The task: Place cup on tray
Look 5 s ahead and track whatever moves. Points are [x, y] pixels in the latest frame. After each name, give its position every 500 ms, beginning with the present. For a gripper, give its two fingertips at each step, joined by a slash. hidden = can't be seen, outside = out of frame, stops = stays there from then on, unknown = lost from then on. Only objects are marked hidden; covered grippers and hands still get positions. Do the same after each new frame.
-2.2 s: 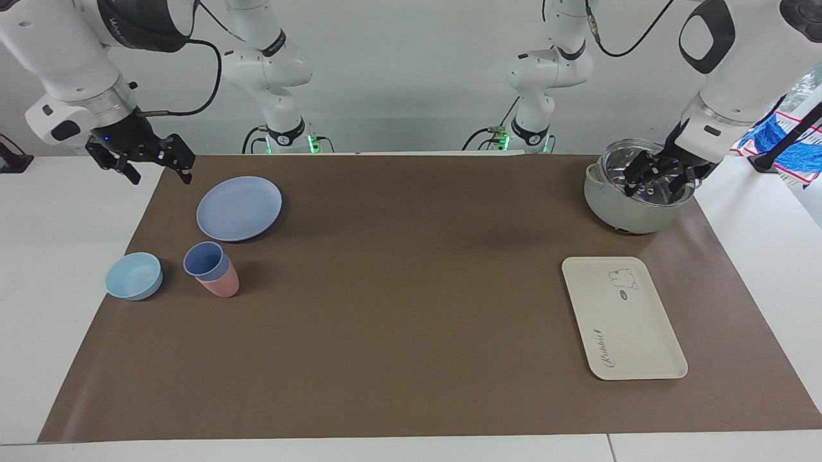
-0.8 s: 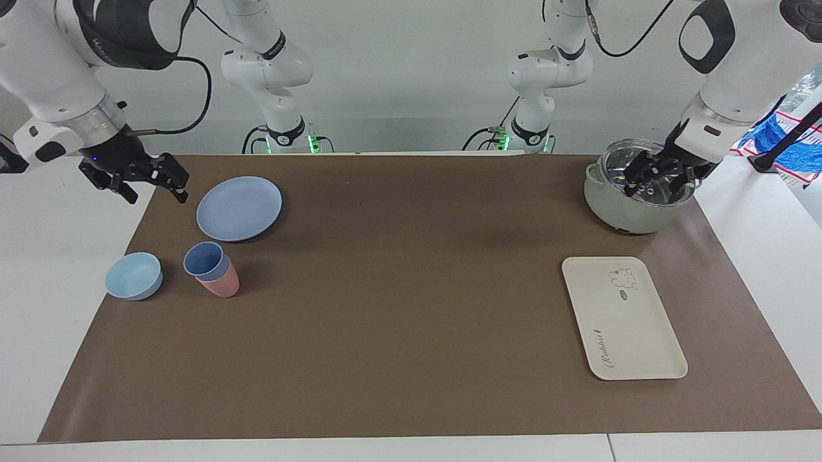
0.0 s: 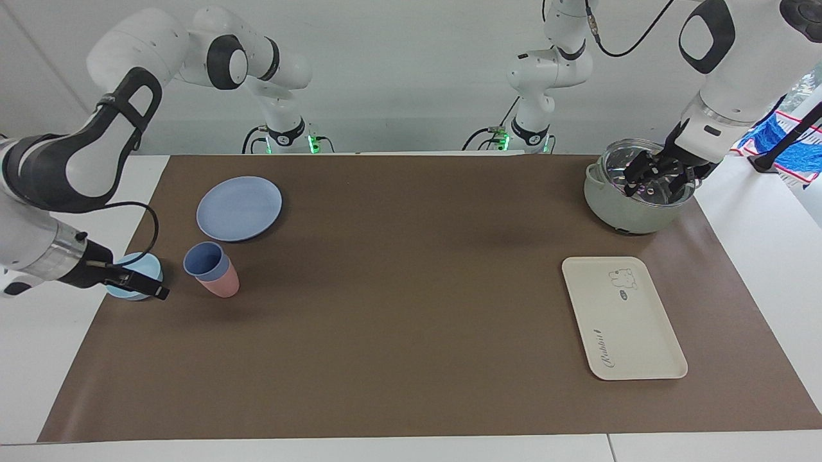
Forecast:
blue cup: [211, 267] [211, 267] [211, 267] [211, 267] [211, 267] [211, 267] [212, 267] [213, 264] [208, 248] [243, 248] [341, 246]
pink cup: [217, 276] [217, 276] [217, 276] [217, 276] [217, 276] [217, 276] [218, 276] [221, 274] [220, 259] [257, 257] [349, 257]
robot's left gripper: [631, 192]/[673, 189] [631, 192]/[673, 189] [631, 192]/[673, 189] [631, 192]/[673, 189] [631, 192]/[673, 189] [631, 192]/[673, 189] [631, 192]/[673, 189] [631, 192]/[673, 189] [631, 192]/[673, 189] [632, 190]/[673, 186] [621, 209]/[659, 201]
robot's right gripper: [134, 286]/[166, 294] [140, 296]/[166, 308] [164, 287]/[183, 308] [184, 280]/[197, 304] [202, 274]/[213, 299] [208, 270]/[217, 297] [217, 267]/[225, 292] [224, 266]/[228, 289] [225, 250]/[227, 275] [256, 245]/[258, 272] [354, 245]/[356, 276]

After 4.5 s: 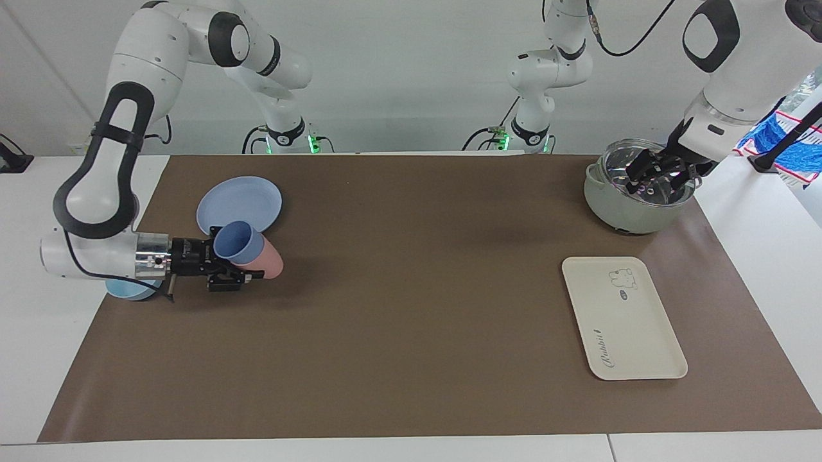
blue cup: [245, 248] [347, 246] [443, 222] [467, 217] [466, 217] [468, 216] [473, 210] [507, 200] [601, 234] [617, 262] [622, 281]
pink cup: [259, 257] [355, 257] [444, 235] [466, 230] [466, 230] [467, 231] [467, 232] [448, 237] [367, 253] [280, 251] [225, 254]
robot's left gripper: [633, 190]/[674, 186] [617, 211]/[655, 202] [555, 222]/[583, 206] [512, 209]/[543, 195] [477, 203]/[508, 194] [474, 215]/[487, 211] [484, 207]/[486, 207] [507, 190]/[509, 189] [618, 227]/[620, 226] [622, 270]/[624, 269] [634, 275]/[635, 274]
robot's right gripper: [261, 246]/[263, 273] [360, 244]/[362, 275] [445, 223]/[445, 253] [468, 218]/[467, 246] [468, 219]/[467, 247] [471, 219]/[470, 247] [470, 220]/[468, 248] [462, 226]/[460, 254] [374, 243]/[372, 274] [270, 238]/[269, 266] [226, 247]/[226, 273]

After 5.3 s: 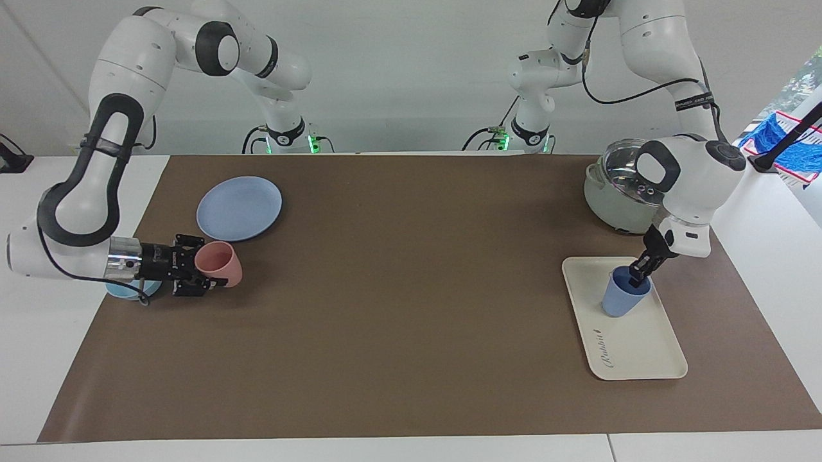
robot's left gripper: [636, 284]/[637, 284] [634, 288]/[639, 285] [642, 267]/[672, 258] [634, 212]/[676, 211] [621, 197]/[665, 198] [633, 169]/[678, 170] [631, 177]/[674, 174] stops
robot's right gripper: [226, 256]/[228, 282] [223, 264]/[226, 290] [227, 268]/[231, 293] [226, 268]/[231, 293] [222, 266]/[229, 295] [208, 264]/[215, 291] [189, 268]/[197, 295] [144, 251]/[160, 271] [129, 211]/[159, 223] [126, 182]/[166, 187] [151, 143]/[195, 145]

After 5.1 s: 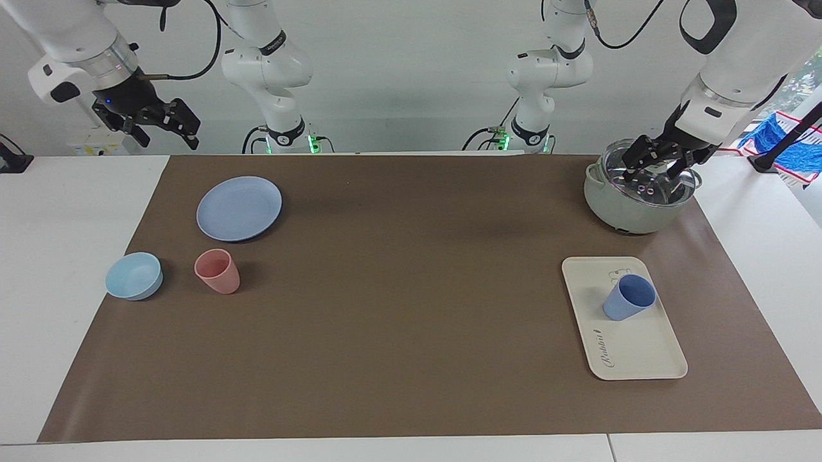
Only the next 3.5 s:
robot's right gripper: [149, 143]/[194, 145] [157, 160]/[205, 162] [159, 159]/[207, 160] [156, 158]/[204, 160] [160, 158]/[208, 160] [159, 158]/[207, 160] [159, 161]/[206, 162] [156, 167]/[203, 169]

